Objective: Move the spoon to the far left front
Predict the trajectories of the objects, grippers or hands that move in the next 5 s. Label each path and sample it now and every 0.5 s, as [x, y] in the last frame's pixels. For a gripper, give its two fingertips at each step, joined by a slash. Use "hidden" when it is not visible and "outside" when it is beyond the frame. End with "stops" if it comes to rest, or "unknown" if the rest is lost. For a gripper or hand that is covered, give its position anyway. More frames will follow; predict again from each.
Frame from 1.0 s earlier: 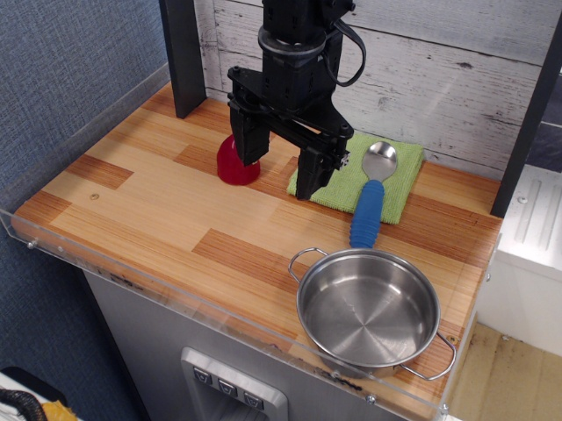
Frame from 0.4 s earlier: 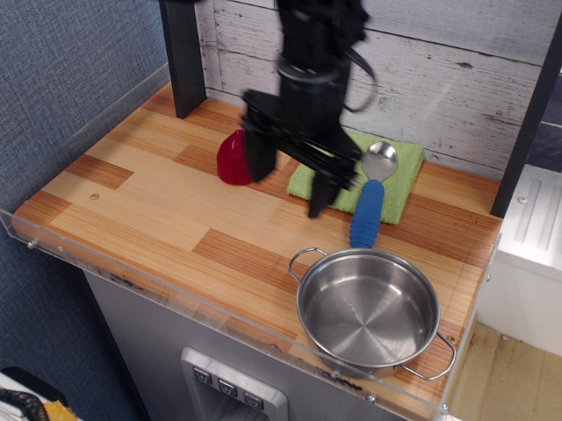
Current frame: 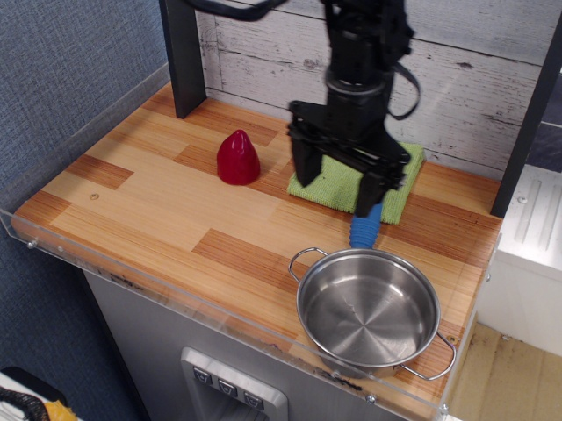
blue-handled metal spoon: [371, 198] [371, 198] [371, 198] [371, 198] [371, 198] [369, 188] [350, 138] [254, 124] [162, 132] [141, 168] [141, 179]
black robot gripper: [304, 185]/[362, 217] [331, 188]/[390, 216] [328, 216]/[386, 246] [333, 230]/[392, 256] [339, 239]/[385, 257] [341, 229]/[375, 243] [318, 169]/[351, 187] [215, 152]/[248, 170] [115, 158]/[143, 175] [97, 186]/[121, 202] [101, 211]/[120, 225]

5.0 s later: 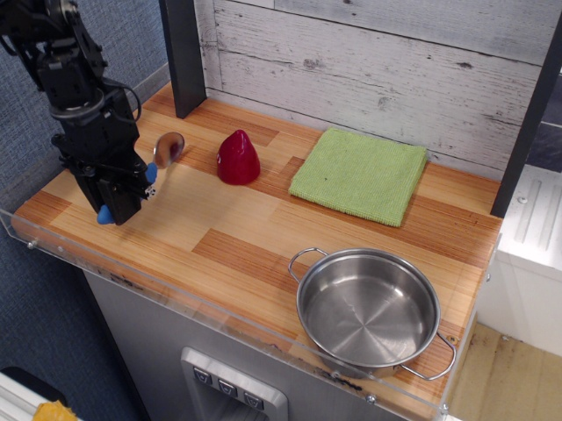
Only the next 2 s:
blue-handled metal spoon: [141, 179] [131, 187] [113, 194] stops
black robot gripper: [101, 211]/[120, 225] [94, 220]/[119, 233] [83, 196]/[131, 217] [143, 156]/[198, 184] [167, 153]/[220, 182]

